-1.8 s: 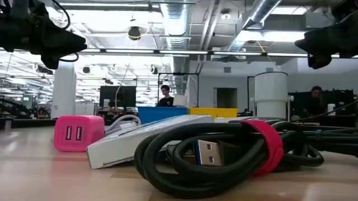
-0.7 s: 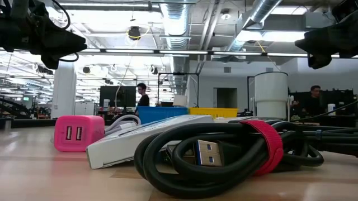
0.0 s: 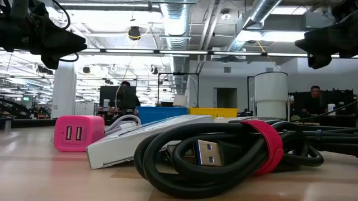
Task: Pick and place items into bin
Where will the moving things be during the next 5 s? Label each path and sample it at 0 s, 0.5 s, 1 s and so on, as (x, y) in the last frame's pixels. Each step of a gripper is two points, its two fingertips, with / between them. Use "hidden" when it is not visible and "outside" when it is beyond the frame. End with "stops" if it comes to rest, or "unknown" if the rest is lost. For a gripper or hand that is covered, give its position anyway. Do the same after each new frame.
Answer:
robot's right gripper: (304, 37)/(296, 43) (304, 37)/(296, 43) (304, 37)/(296, 43) (304, 37)/(296, 43) (338, 21)/(320, 30) (341, 18)/(323, 28) outside/(322, 2) (298, 18)/(291, 26) (287, 40)/(285, 59) (280, 67)/(286, 90) (274, 88)/(284, 111)

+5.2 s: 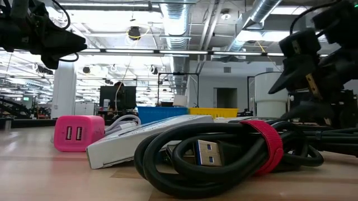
small white box with printed label: (229, 126) (229, 126) (229, 126) (229, 126) (229, 126) (229, 126) (229, 126) (227, 124) (223, 119) (219, 116) (216, 113)
robot's right gripper: (269, 96)/(280, 119) (249, 107)/(263, 131) (228, 108)/(243, 134) (219, 107)/(234, 133) (215, 106)/(230, 131) (216, 108)/(232, 133) (216, 108)/(231, 133) (207, 110)/(222, 137) (202, 110)/(215, 136) (204, 114)/(214, 132) (206, 118)/(211, 127)

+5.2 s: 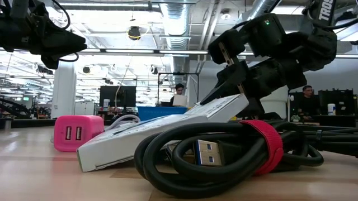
small white box with printed label: (215, 112) (222, 117) (223, 117) (223, 116) (223, 111) (220, 85) (219, 81) (219, 86) (217, 91) (211, 97) (208, 99)
robot's right gripper: (206, 118)/(210, 126) (210, 118)/(214, 124) (211, 117)/(215, 123) (211, 116)/(215, 122) (214, 108)/(217, 114) (221, 78)/(224, 83) (223, 71)/(225, 74) (223, 77)/(225, 81) (223, 82)/(225, 86) (214, 89)/(215, 92) (212, 93)/(214, 96)

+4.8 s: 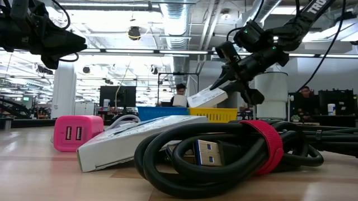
robot's right gripper: (211, 90)/(212, 94) (212, 93)/(215, 96) (212, 91)/(215, 97) (211, 90)/(216, 98) (211, 87)/(216, 96) (212, 79)/(217, 90) (216, 74)/(223, 88) (219, 67)/(231, 90) (223, 65)/(235, 90) (213, 81)/(226, 109) (208, 90)/(223, 118)

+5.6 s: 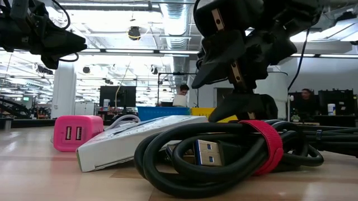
robot's right gripper: (195, 89)/(210, 120) (193, 96)/(208, 127) (182, 91)/(198, 124) (179, 88)/(195, 122) (179, 88)/(195, 122) (179, 89)/(195, 122) (171, 99)/(188, 136) (169, 97)/(187, 134) (168, 95)/(185, 133) stops

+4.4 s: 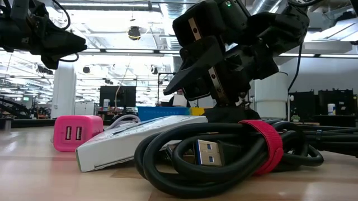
robot's right gripper: (167, 95)/(185, 133) (166, 95)/(184, 132) (166, 90)/(185, 129) (171, 103)/(191, 138) (168, 107)/(188, 141) (166, 107)/(186, 141) (165, 108)/(182, 138) stops

